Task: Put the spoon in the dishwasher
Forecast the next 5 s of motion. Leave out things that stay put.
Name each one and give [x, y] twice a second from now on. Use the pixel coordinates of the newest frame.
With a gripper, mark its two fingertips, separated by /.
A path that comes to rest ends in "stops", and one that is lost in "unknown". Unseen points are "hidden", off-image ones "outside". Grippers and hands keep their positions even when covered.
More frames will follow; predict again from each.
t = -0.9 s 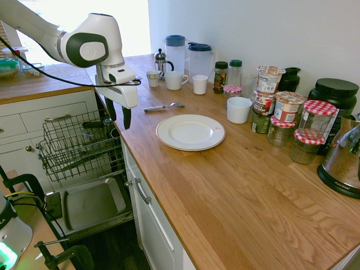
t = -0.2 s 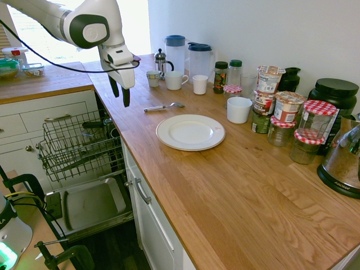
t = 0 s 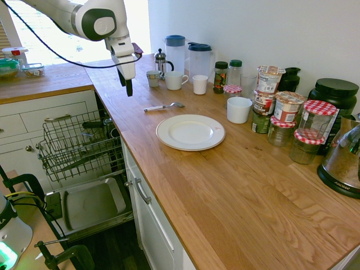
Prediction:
metal spoon: [164, 107] [164, 107] [164, 107] [164, 107] [164, 107] [164, 107] [164, 106] [159, 97] [140, 94] [110, 95] [90, 97]
gripper: [132, 94]/[127, 85] [150, 96]/[150, 88] [160, 101]/[161, 94] [165, 108]/[166, 101] [165, 110]/[166, 102] [164, 111]/[165, 105] [166, 110]/[167, 107] [164, 104]/[164, 104] [139, 88]/[139, 88] [107, 90]/[106, 90] [93, 98]/[92, 98]

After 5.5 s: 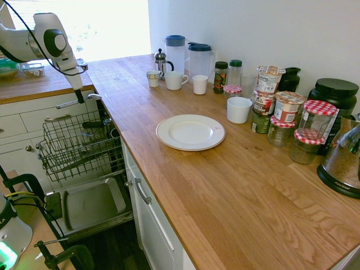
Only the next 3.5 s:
metal spoon: [79, 101] [69, 117] [74, 132] [80, 143] [85, 148] [88, 151] [87, 157] [87, 161]
gripper: [80, 103]/[80, 103] [72, 119]/[72, 119] [76, 134]/[76, 133] [82, 144]/[82, 143] [87, 151]/[87, 151] [89, 152]/[89, 152] [89, 151]/[89, 150] [87, 146]/[86, 141]

